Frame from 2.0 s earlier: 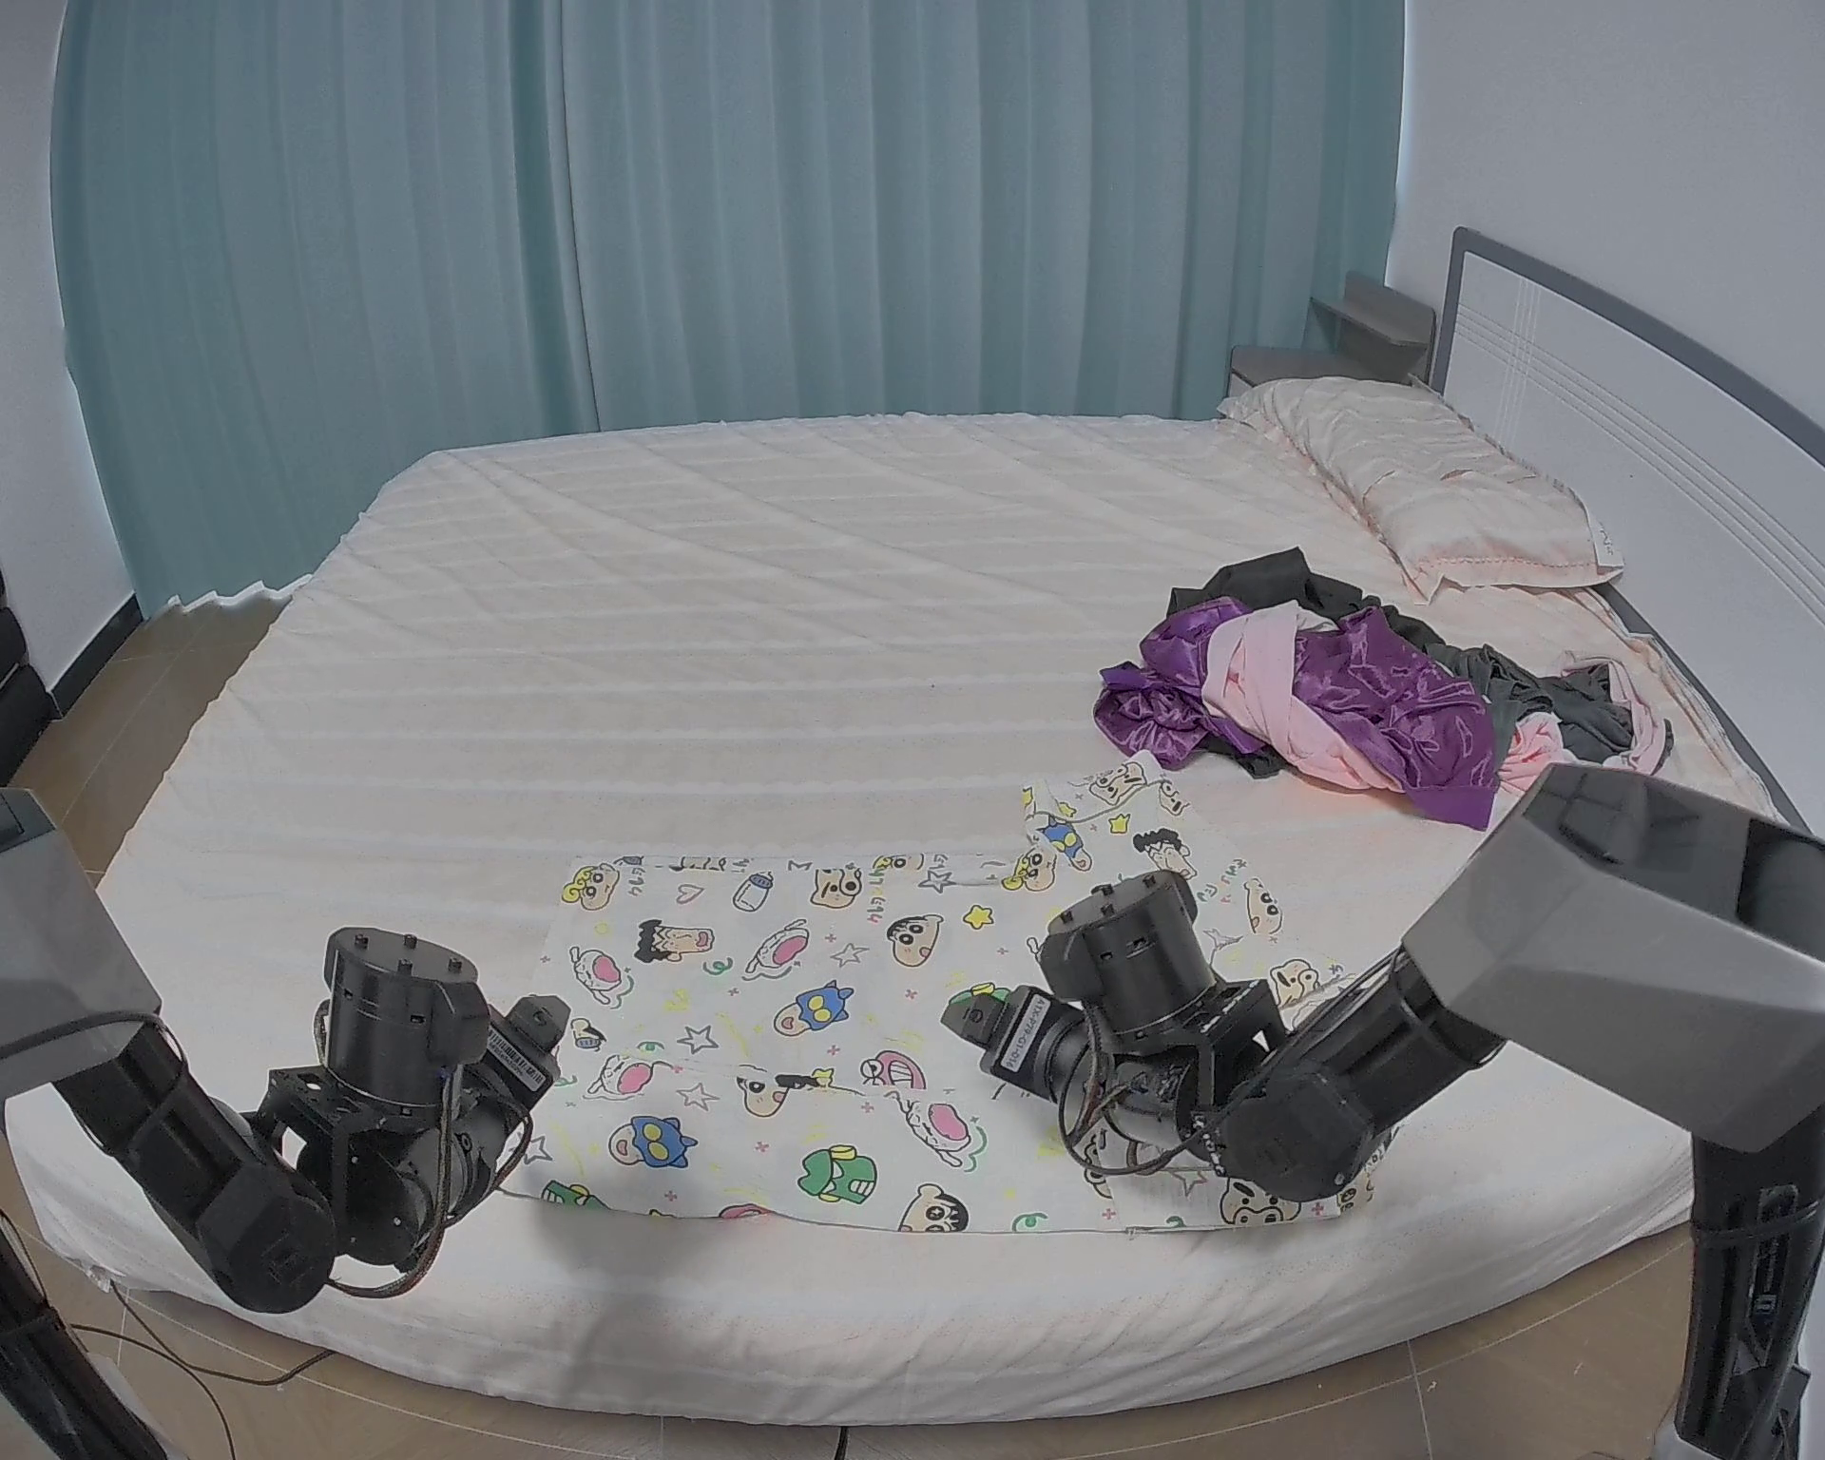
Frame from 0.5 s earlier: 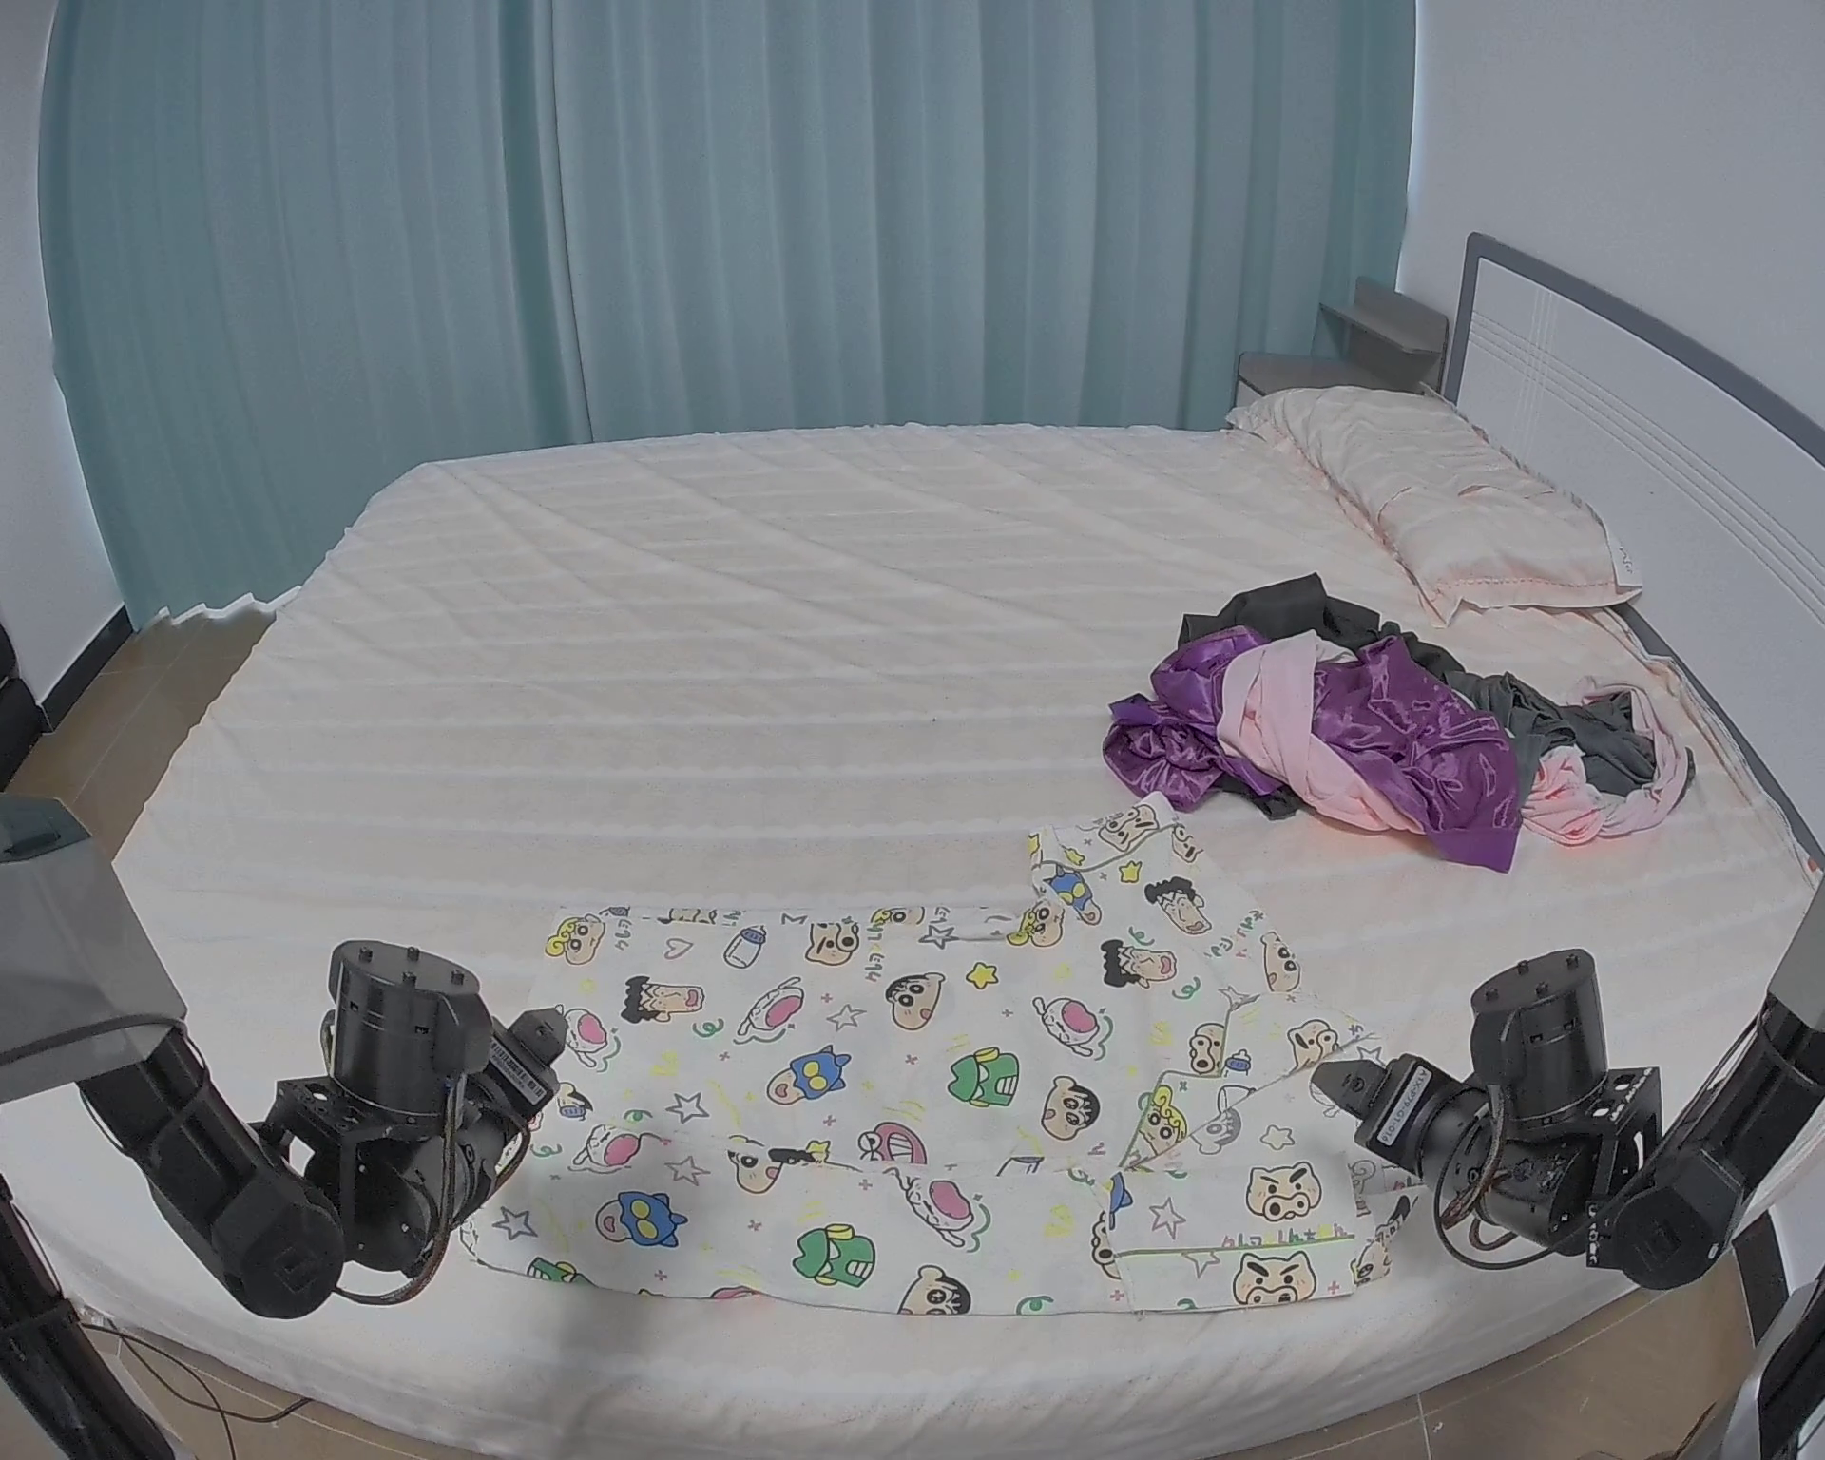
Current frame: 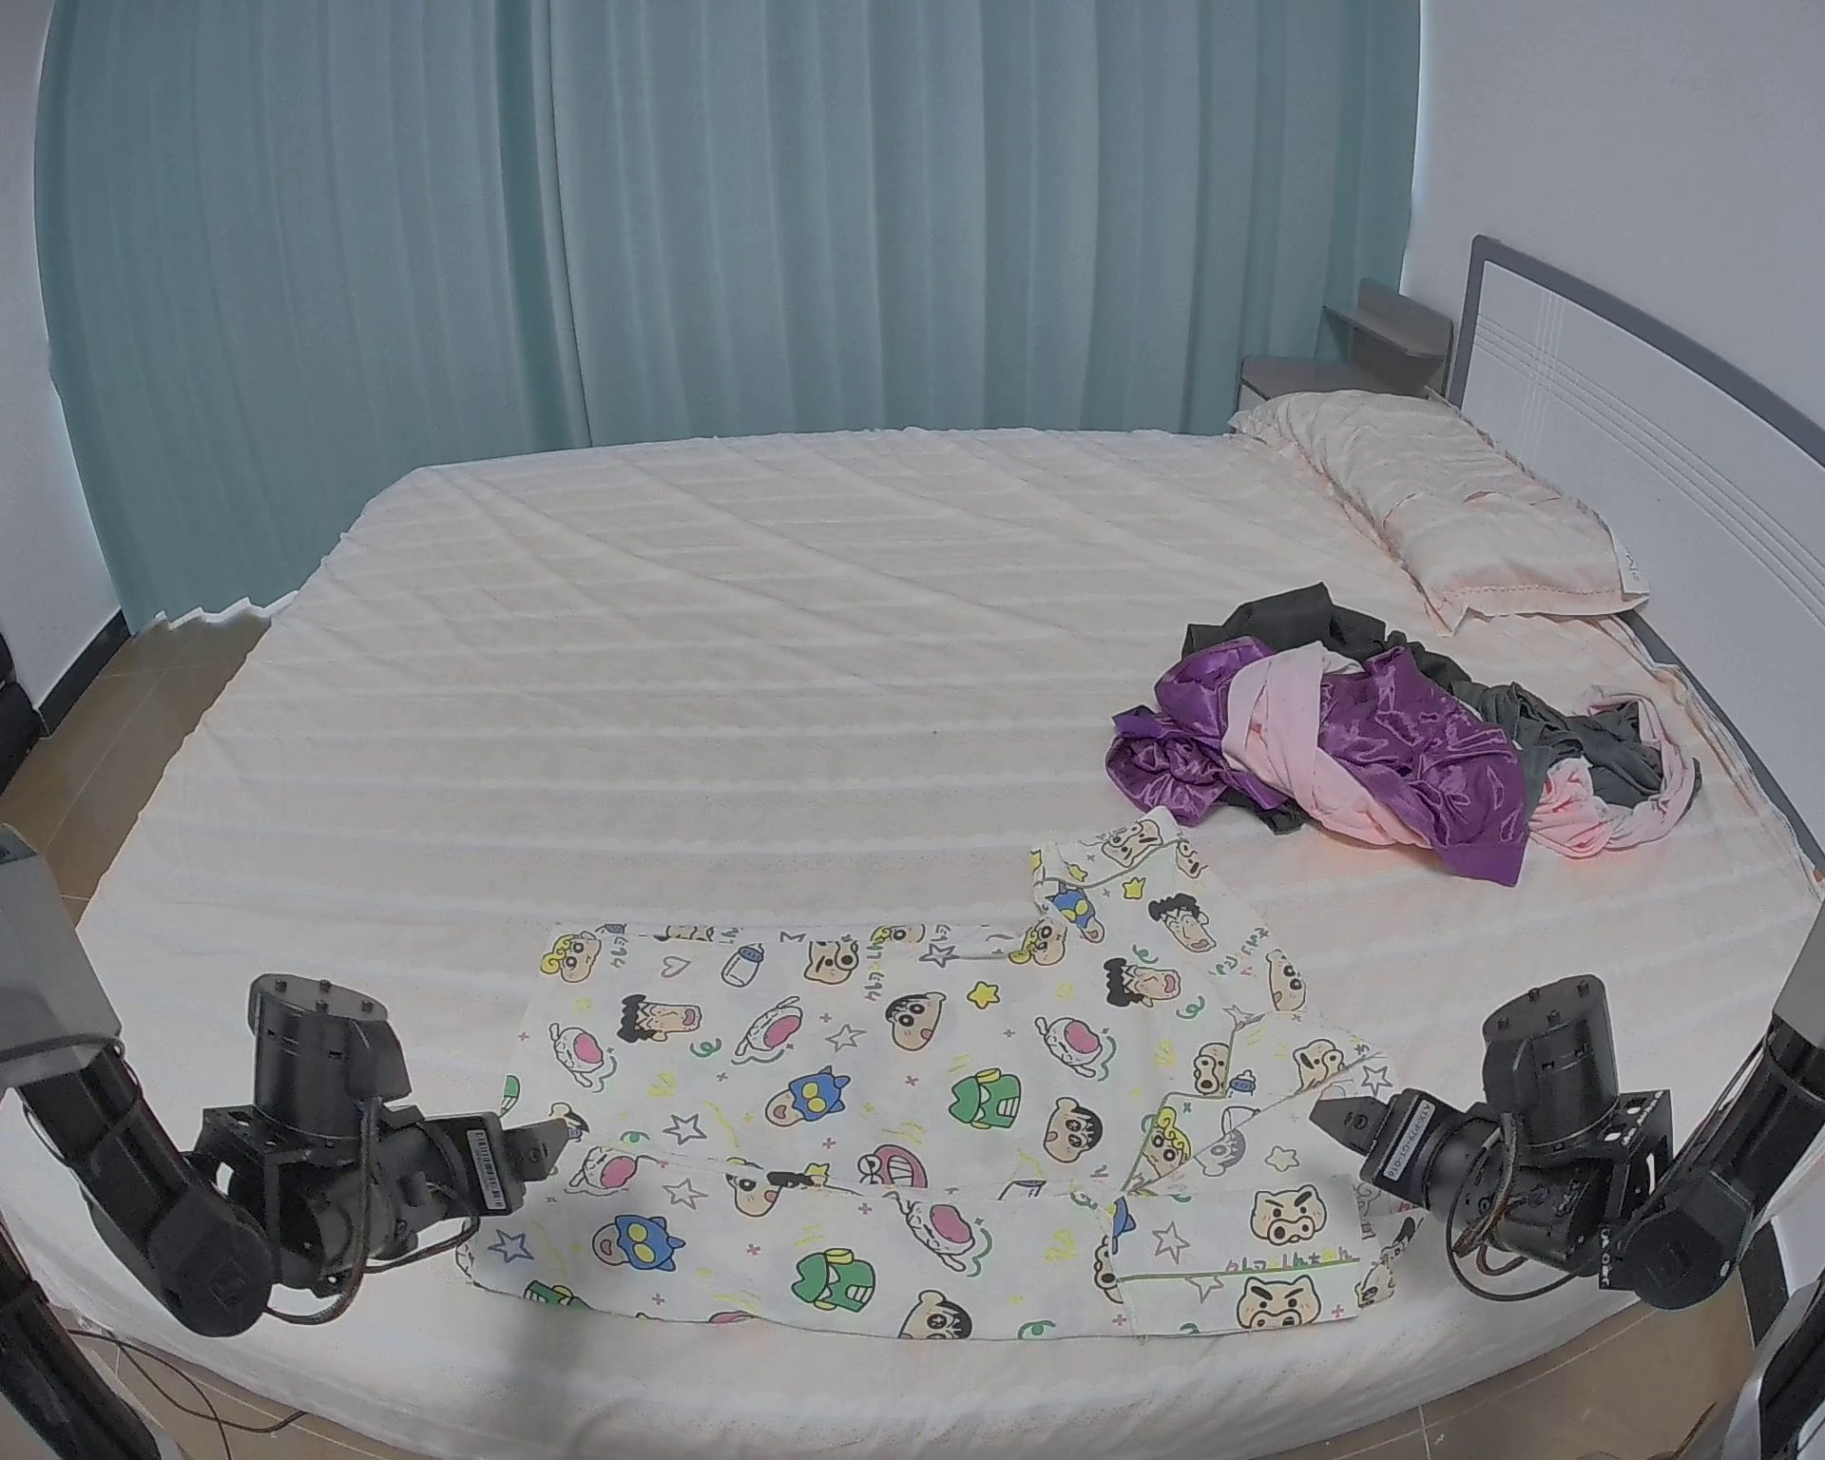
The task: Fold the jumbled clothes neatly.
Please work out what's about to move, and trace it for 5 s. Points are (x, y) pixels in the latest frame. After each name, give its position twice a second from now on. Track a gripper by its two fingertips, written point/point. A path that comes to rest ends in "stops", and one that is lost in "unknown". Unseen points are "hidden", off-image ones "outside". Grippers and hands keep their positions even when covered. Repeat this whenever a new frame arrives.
robot's left gripper: (425, 1140)/(558, 1129) (424, 1162)/(547, 1173) (441, 1198)/(562, 1210) (455, 1208)/(575, 1221) (503, 1228)/(509, 1228) (479, 1261)/(485, 1261) (469, 1248)/(476, 1249) (407, 1218)/(531, 1227) (448, 1155)/(564, 1159) (477, 1164)/(590, 1169) (529, 1174)/(534, 1174)
robot's right gripper: (1323, 1109)/(1429, 1163) (1323, 1141)/(1431, 1185) (1318, 1152)/(1427, 1194) (1313, 1160)/(1423, 1200) (1312, 1162)/(1423, 1201) (1312, 1163)/(1423, 1202) (1311, 1174)/(1420, 1207) (1297, 1197)/(1400, 1186) (1272, 1215)/(1371, 1199) (1273, 1226)/(1371, 1211) (1265, 1202)/(1361, 1188)

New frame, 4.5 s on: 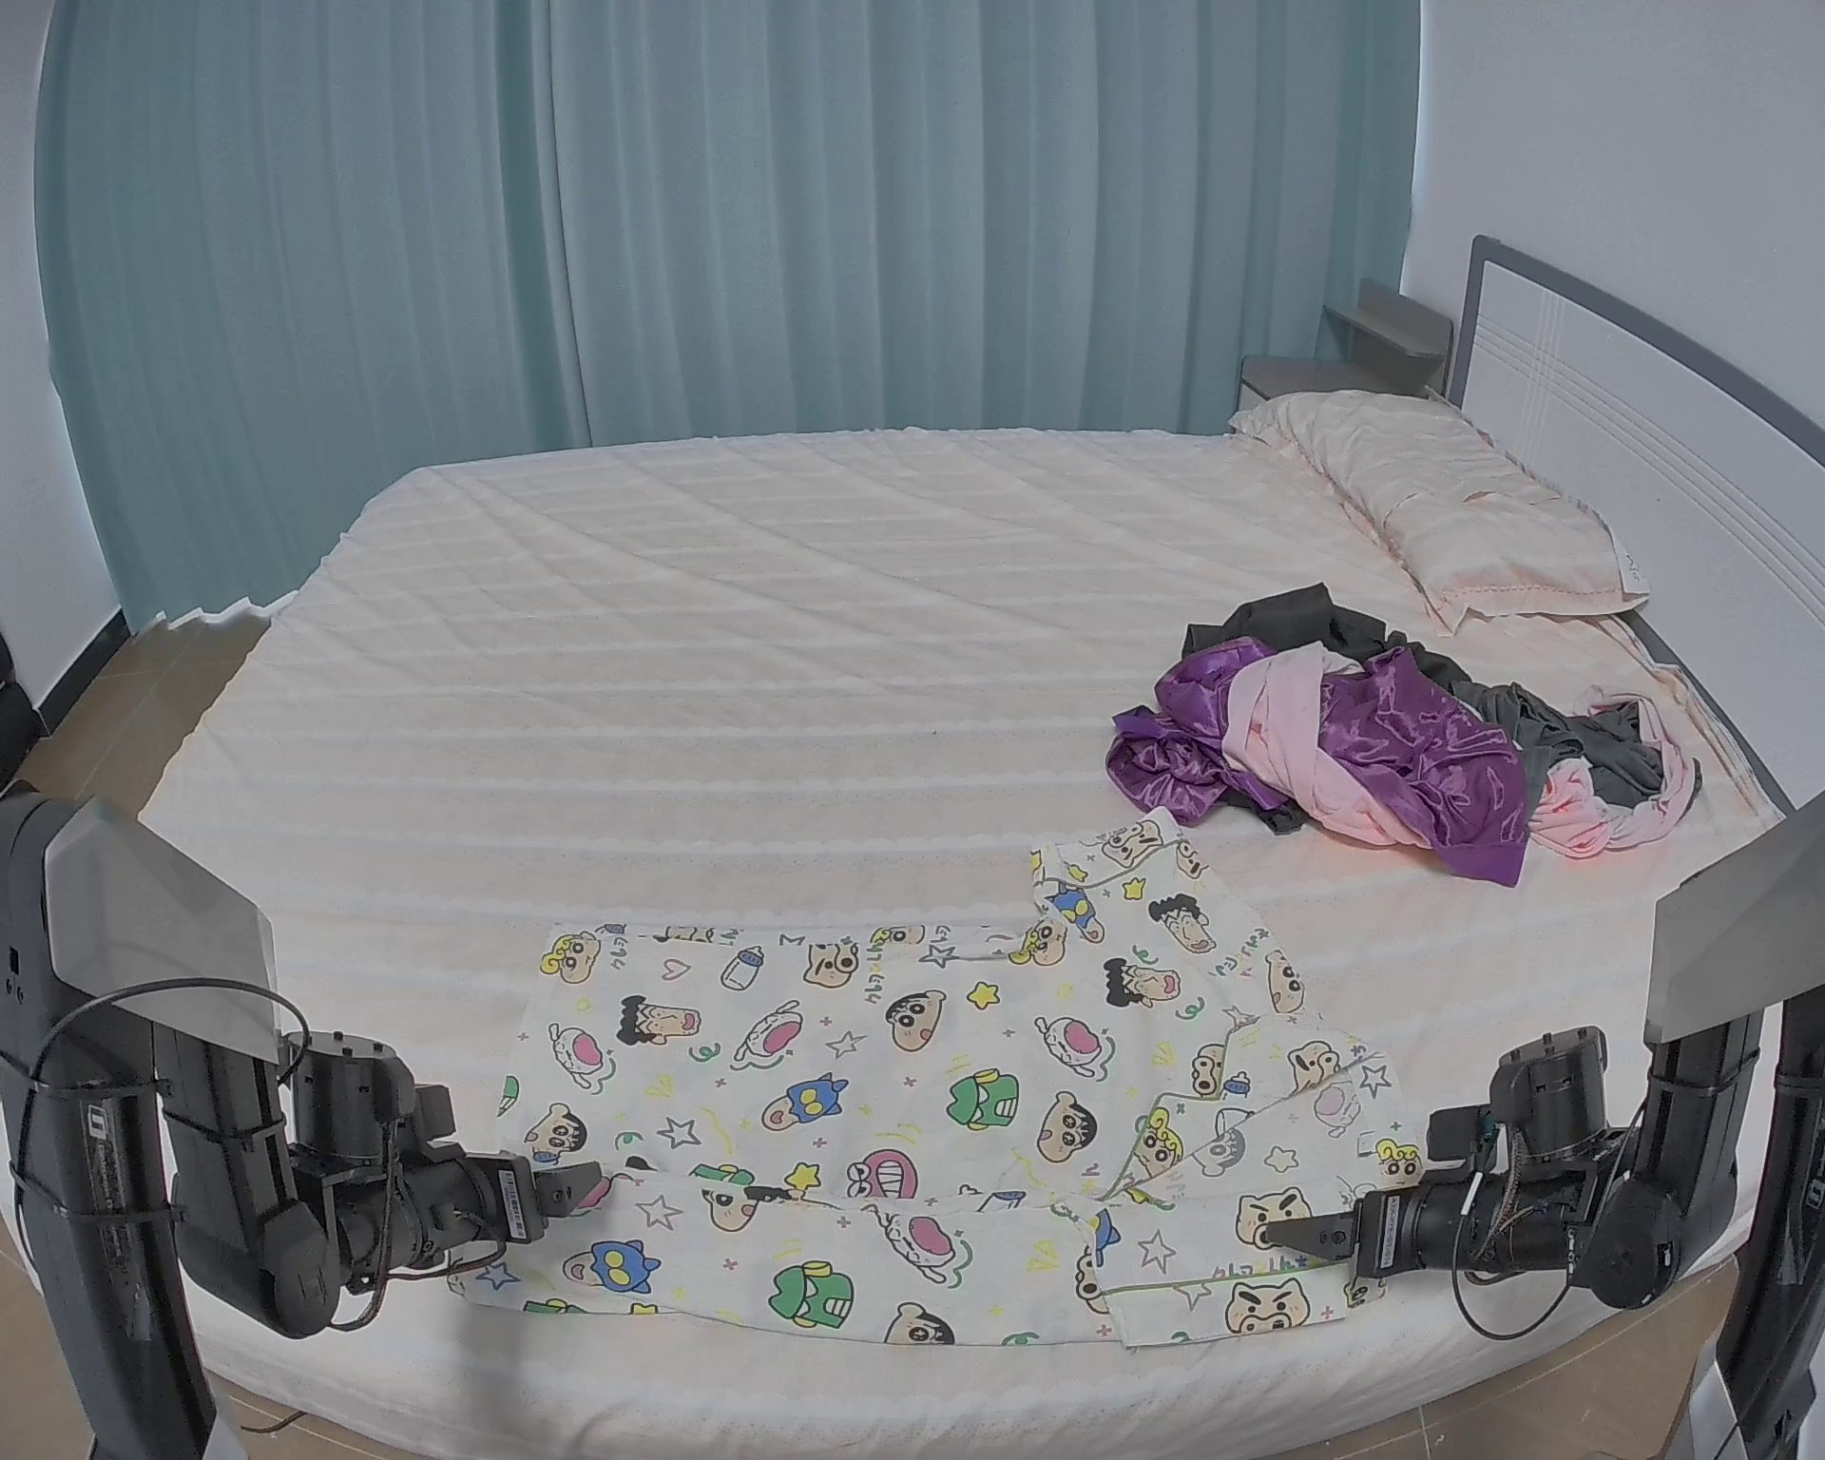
white cartoon-print pajama shirt: (944, 1123) (944, 1123) (944, 1123) (947, 1121) (949, 1109) (950, 1106) (950, 1111) (950, 1112) (951, 1129) (952, 1157) (952, 1178)
robot's left gripper: (477, 1164)/(590, 1169) (529, 1174)/(534, 1174) (523, 1164)/(528, 1164) (509, 1161)/(513, 1162) (504, 1152)/(509, 1152) (505, 1147)/(510, 1147) (502, 1126)/(507, 1126) (480, 1127)/(485, 1127) (454, 1100)/(459, 1099) (452, 1100)/(457, 1099) (442, 1072)/(483, 1063)
robot's right gripper: (1273, 1226)/(1371, 1211) (1265, 1202)/(1361, 1188) (1246, 1223)/(1326, 1209) (1292, 1185)/(1296, 1184) (1298, 1109)/(1302, 1109) (1294, 1100)/(1298, 1100) (1267, 1099)/(1337, 1098) (1278, 1077)/(1372, 1078) (1293, 1091)/(1390, 1090) stops

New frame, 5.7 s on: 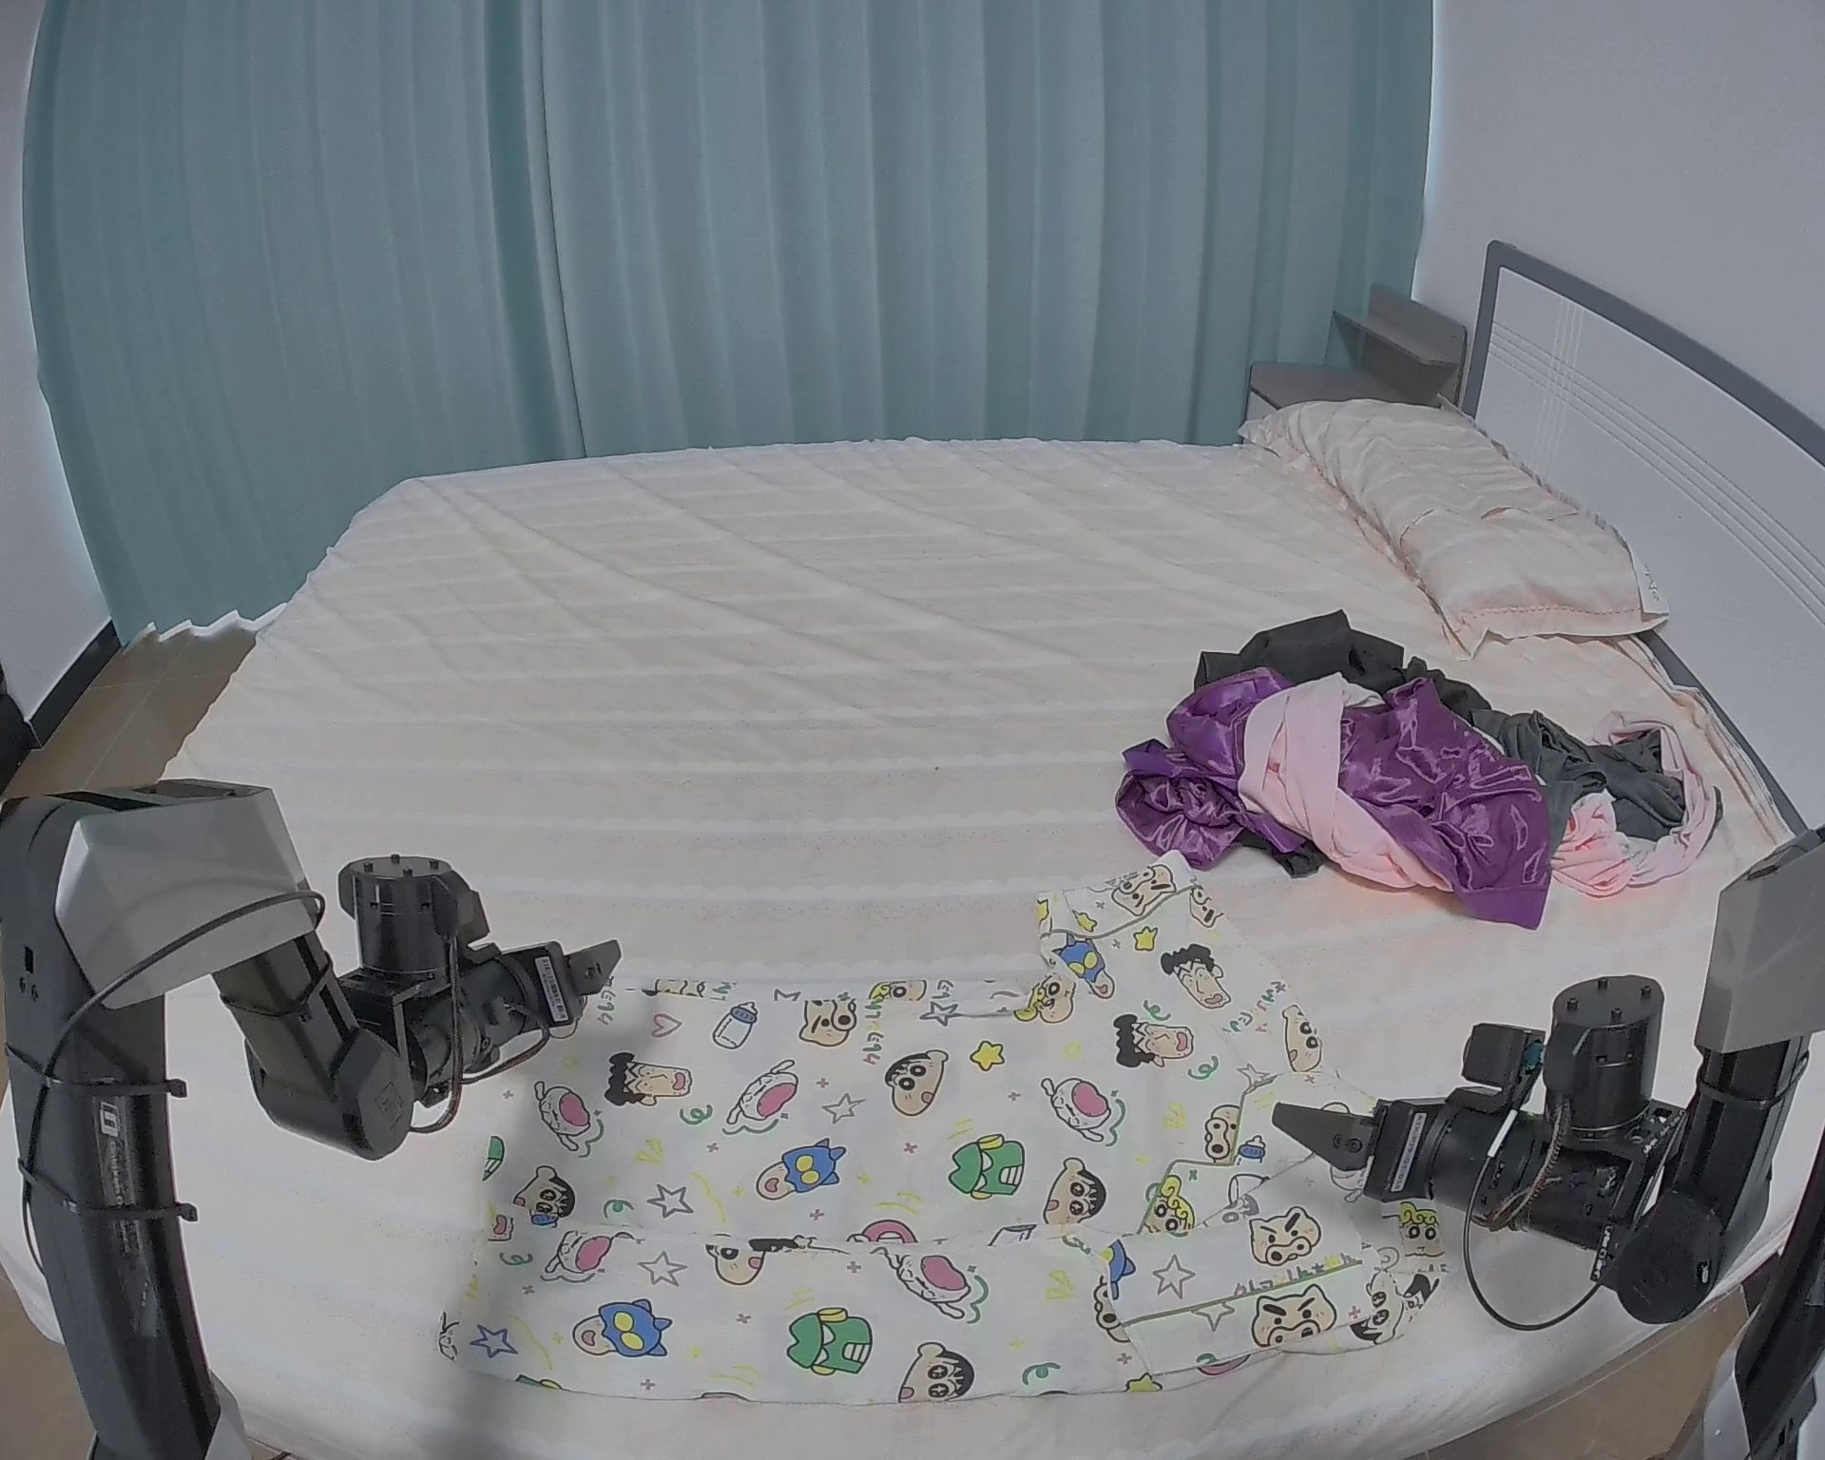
robot's left gripper: (503, 970)/(609, 950) (521, 1002)/(626, 987) (531, 1002)/(628, 989) (566, 979)/(571, 978) (529, 942)/(534, 942) (494, 947)/(499, 946) (491, 947)/(502, 944) (505, 979)/(604, 959) (539, 988)/(636, 971) (588, 989)/(593, 988) (566, 975)/(571, 974)
robot's right gripper: (1282, 1108)/(1380, 1107) (1284, 1127)/(1383, 1125) (1283, 1121)/(1382, 1119) (1243, 1036)/(1343, 1045) (1217, 946)/(1319, 973) (1192, 926)/(1293, 954) (1171, 934)/(1272, 961) (1172, 943)/(1272, 969) (1178, 941)/(1278, 967) (1173, 943)/(1274, 968) (1148, 935)/(1249, 959)

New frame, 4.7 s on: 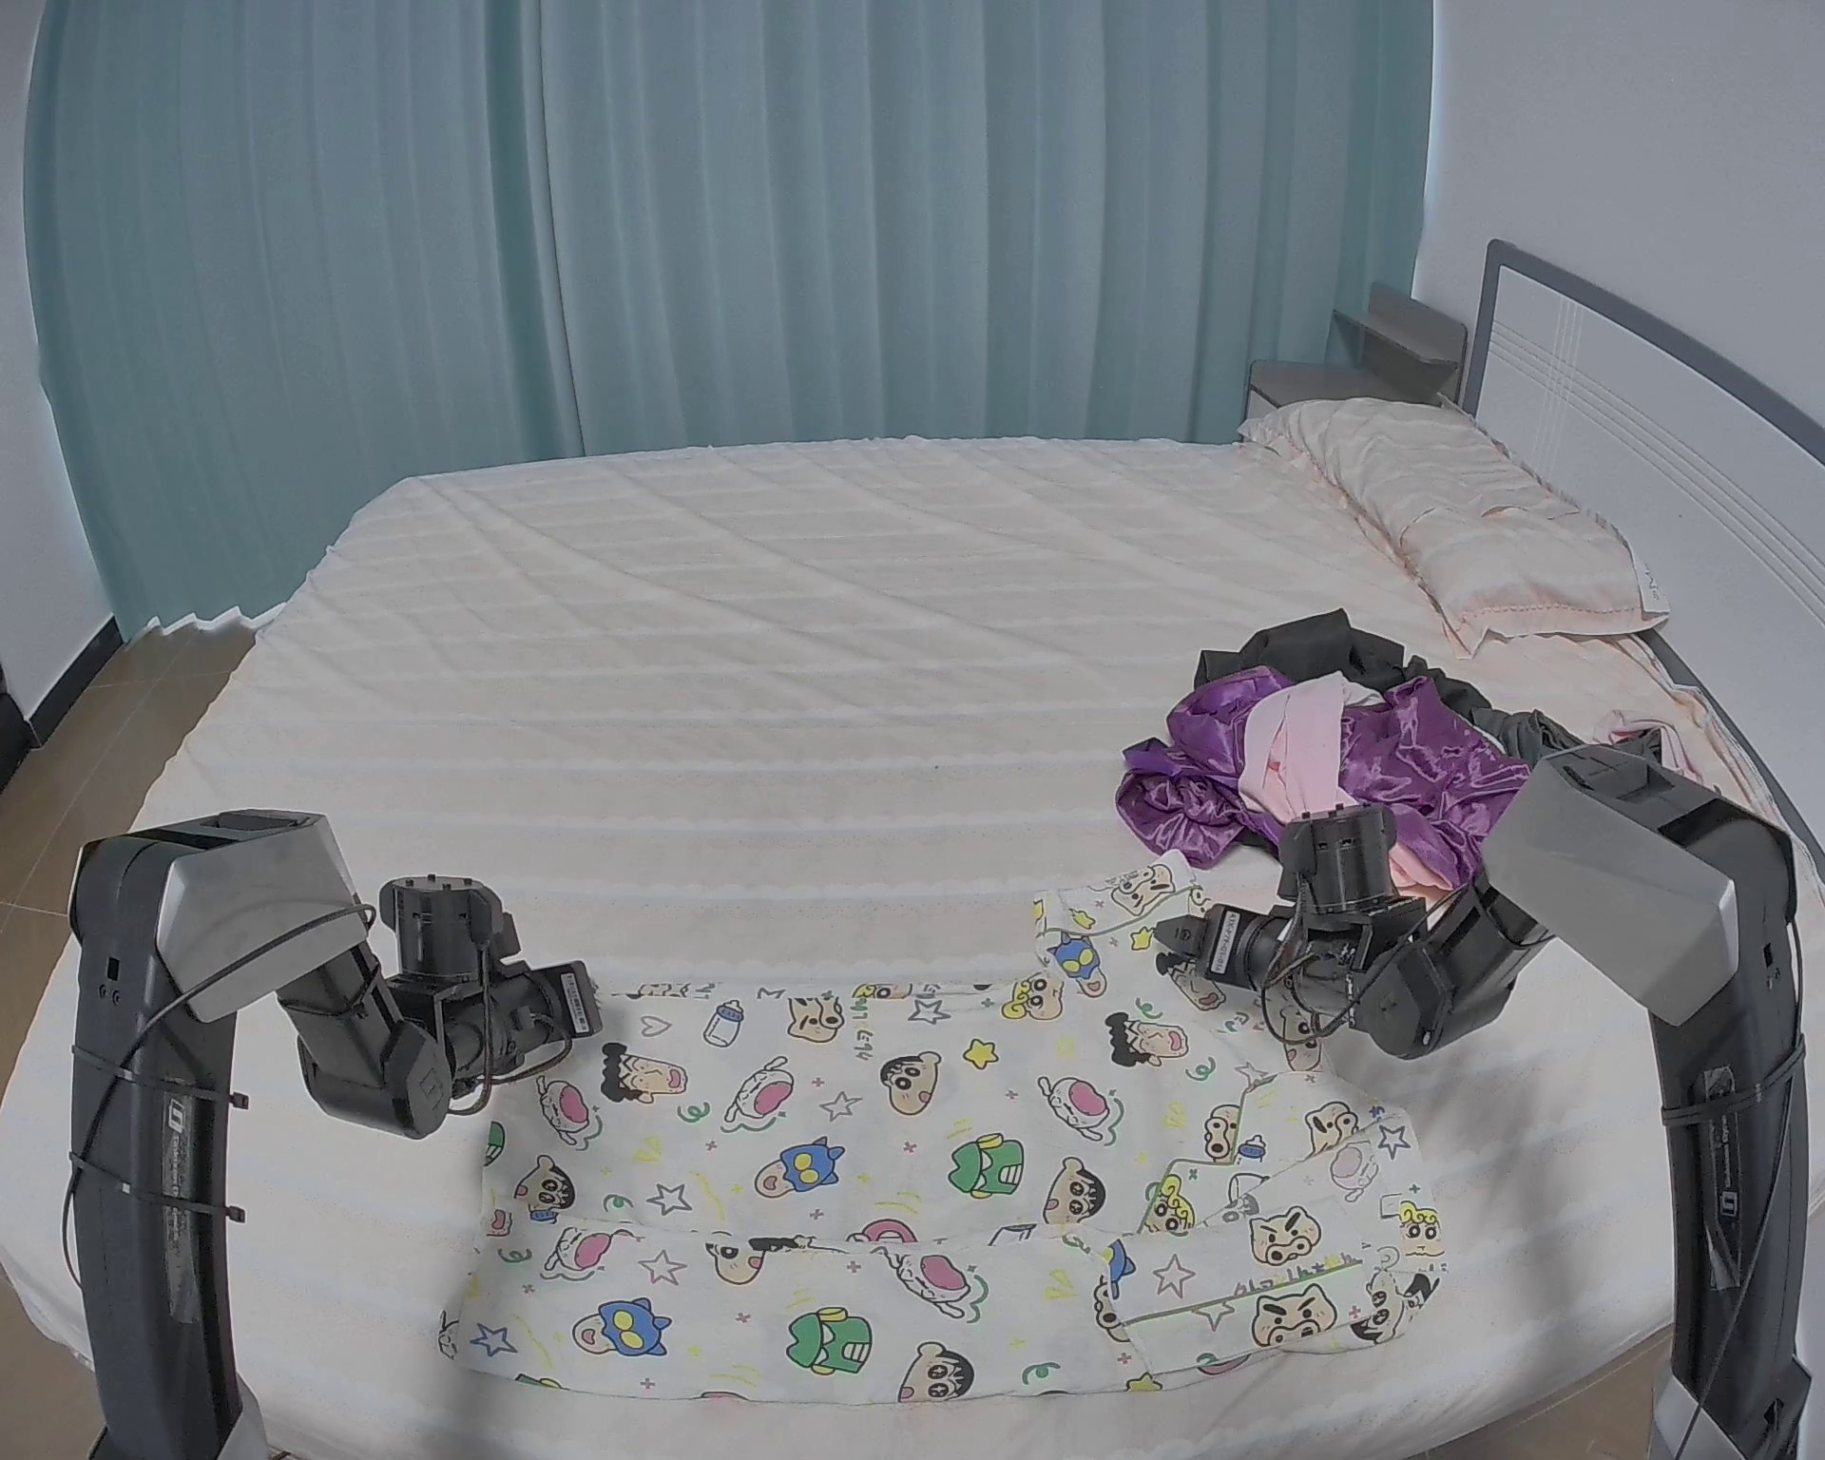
robot's left gripper: (577, 984)/(582, 983) (567, 976)/(572, 975) (570, 966)/(575, 965) (558, 924)/(563, 923) (554, 925)/(559, 924) (537, 938)/(542, 937) (537, 946)/(543, 946) (545, 949)/(550, 948) (540, 936)/(545, 936) (518, 974)/(524, 973) (501, 1057)/(507, 1057)
robot's right gripper: (1165, 929)/(1266, 955) (1150, 950)/(1221, 965) (1192, 923)/(1197, 924) (1208, 904)/(1213, 905) (1220, 912)/(1225, 914) (1246, 951)/(1251, 953) (1202, 952)/(1290, 975) (1181, 962)/(1207, 969) (1223, 937)/(1227, 938) (1267, 984)/(1271, 985) (1295, 1103)/(1298, 1103)

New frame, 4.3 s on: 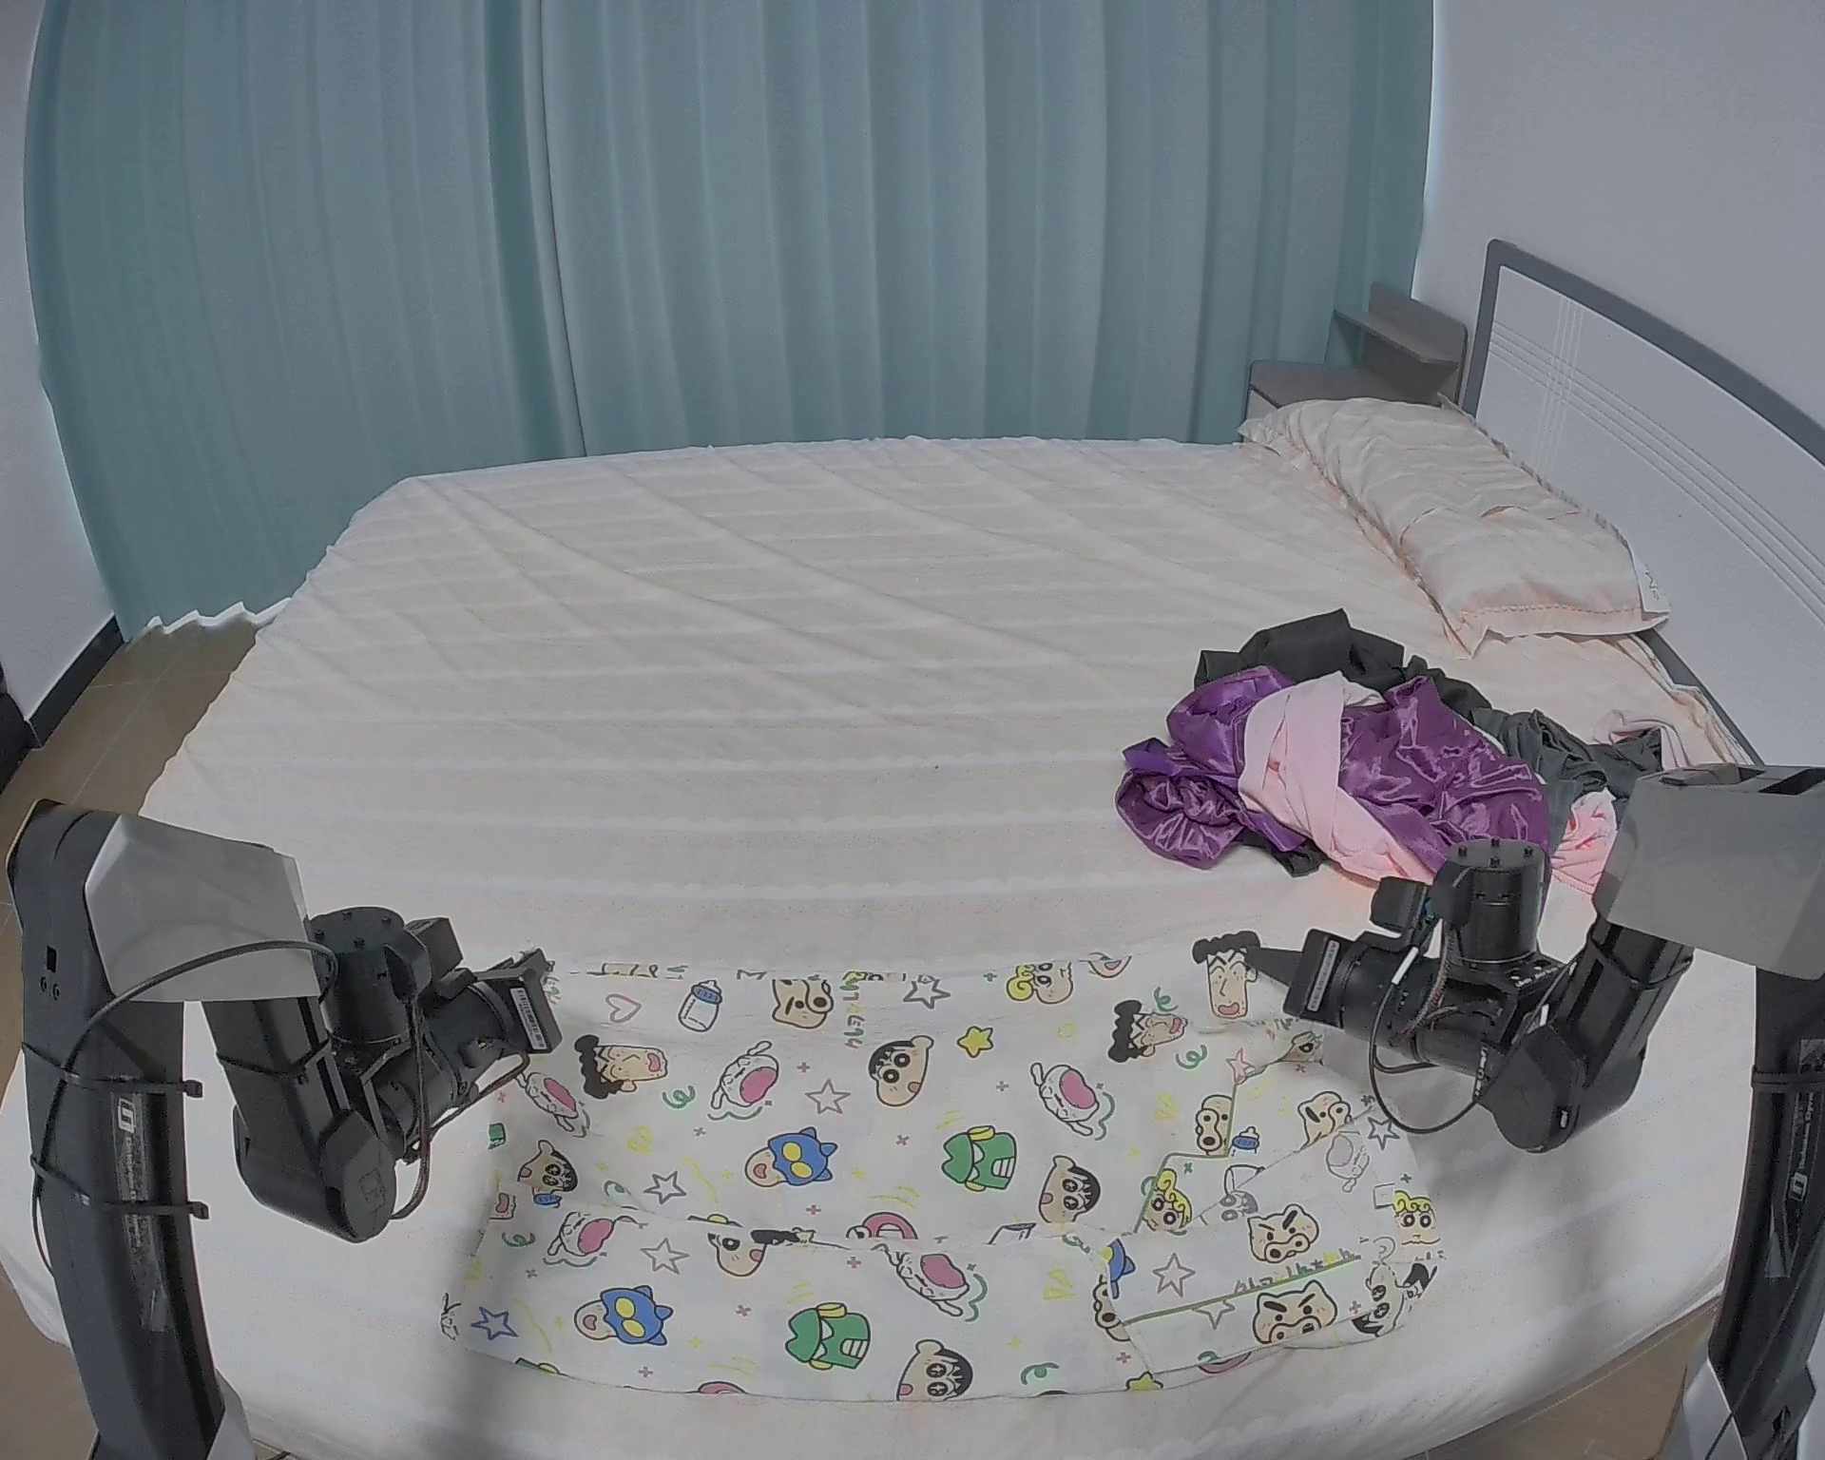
robot's left gripper: (531, 958)/(536, 957) (507, 1023)/(512, 1022) (503, 1105)/(508, 1105) (436, 1096)/(545, 1092) (406, 1048)/(516, 1039) (398, 1048)/(508, 1040) (398, 1066)/(509, 1060) (397, 1073)/(509, 1068) (389, 1065)/(501, 1057) (391, 1063)/(505, 1057) (420, 970)/(534, 947)
robot's right gripper: (1250, 953)/(1254, 954) (1287, 1052)/(1290, 1053) (1291, 1150)/(1319, 1148) (1297, 1105)/(1374, 1122) (1295, 1073)/(1375, 1109) (1264, 1081)/(1325, 1109) (1333, 1110)/(1337, 1112) (1319, 1072)/(1399, 1115) (1252, 968)/(1338, 1025) (1237, 993)/(1323, 1059) (1312, 985)/(1389, 1065)

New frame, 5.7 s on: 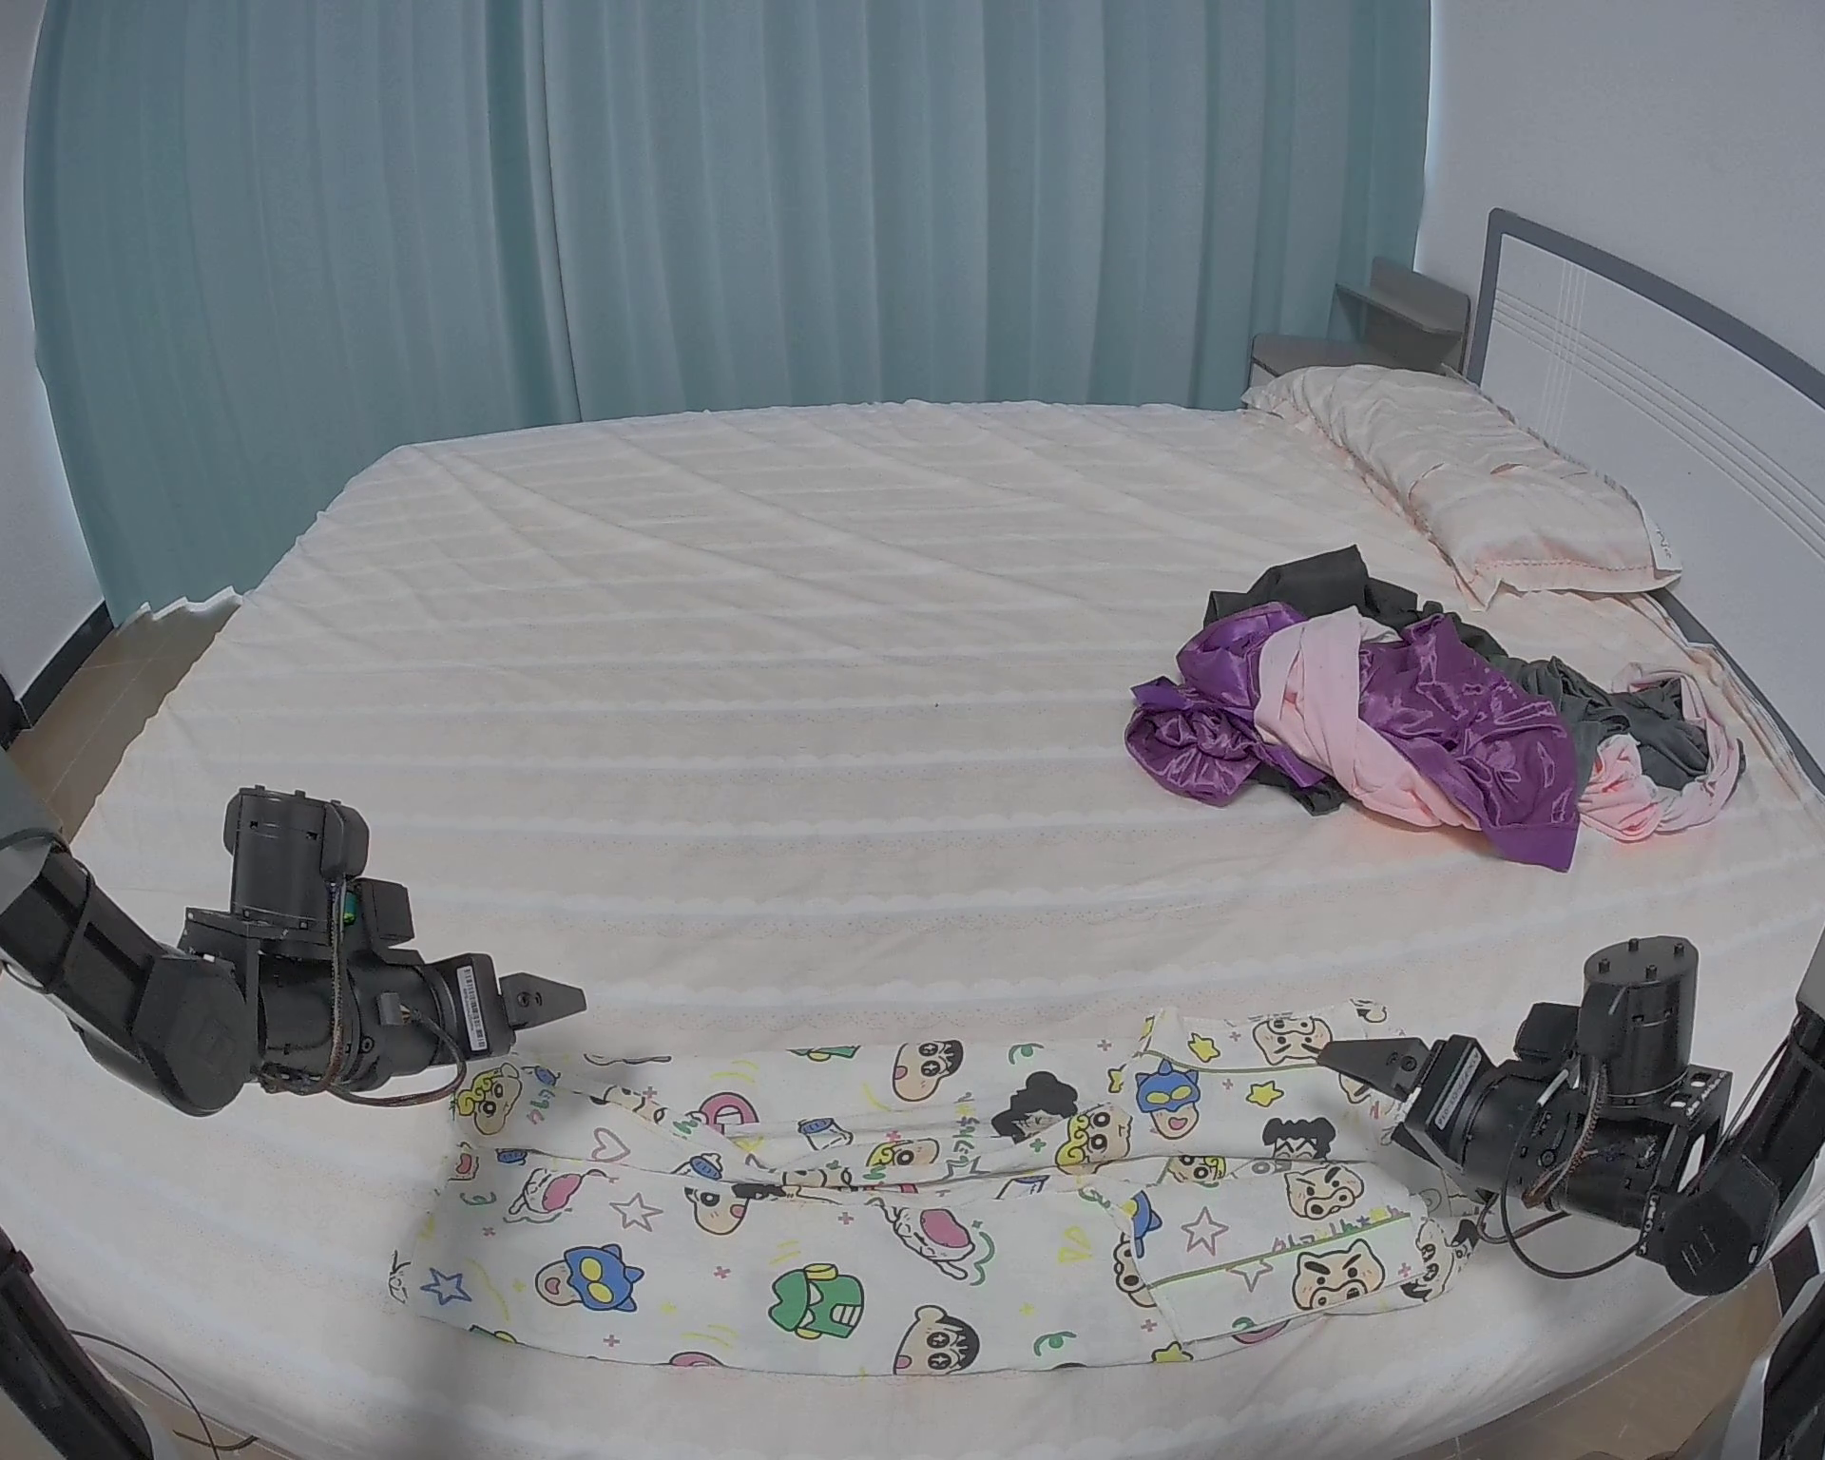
robot's left gripper: (460, 1026)/(575, 1000) (467, 1064)/(583, 1044) (498, 1075)/(503, 1074) (454, 1161)/(458, 1161) (430, 1199)/(449, 1201) (367, 1193)/(489, 1203) (357, 1184)/(479, 1193) (356, 1174)/(478, 1182) (413, 1092)/(516, 1041) (465, 1125)/(573, 1090) (511, 1077)/(516, 1076)
robot's right gripper: (1328, 1052)/(1398, 1128) (1325, 1060)/(1396, 1136) (1325, 1061)/(1396, 1136) (1321, 1066)/(1392, 1140) (1320, 1072)/(1393, 1145) (1330, 1066)/(1406, 1135) (1306, 1071)/(1353, 1101) (1374, 1048)/(1378, 1052) (1328, 1044)/(1408, 1106) (1327, 1051)/(1405, 1112) (1316, 1068)/(1396, 1126)

